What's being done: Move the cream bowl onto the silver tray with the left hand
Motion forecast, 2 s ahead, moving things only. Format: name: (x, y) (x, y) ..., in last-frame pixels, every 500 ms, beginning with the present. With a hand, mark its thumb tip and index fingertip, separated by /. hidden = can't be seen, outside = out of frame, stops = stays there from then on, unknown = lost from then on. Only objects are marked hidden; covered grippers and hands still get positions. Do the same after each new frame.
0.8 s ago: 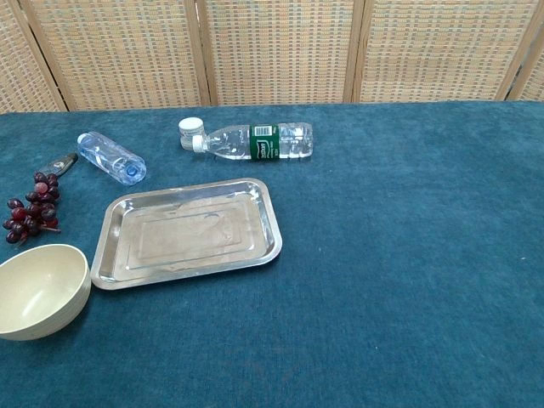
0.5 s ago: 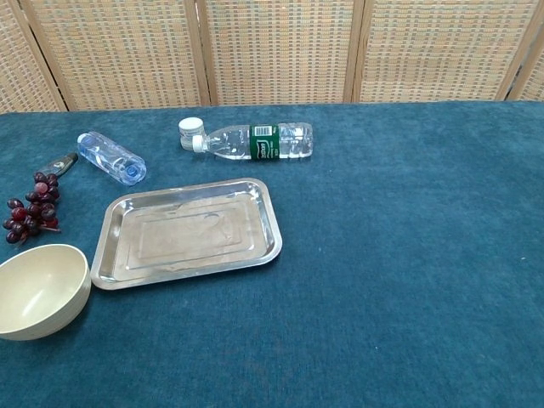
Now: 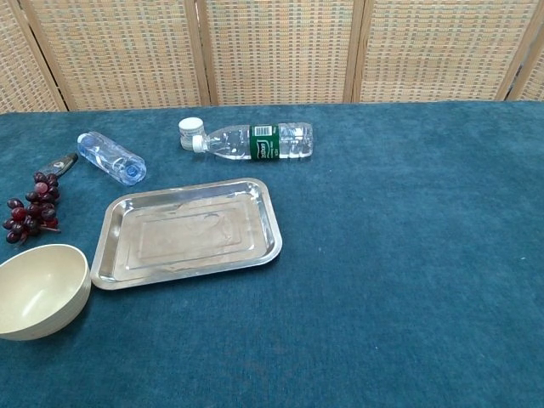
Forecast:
cream bowl: (39, 292) (39, 292) (39, 271) (80, 194) (174, 213)
five-fingered robot hand: outside (0, 338)/(1, 320) (0, 309)/(1, 294) (49, 223)/(53, 210) (150, 238)/(154, 227)

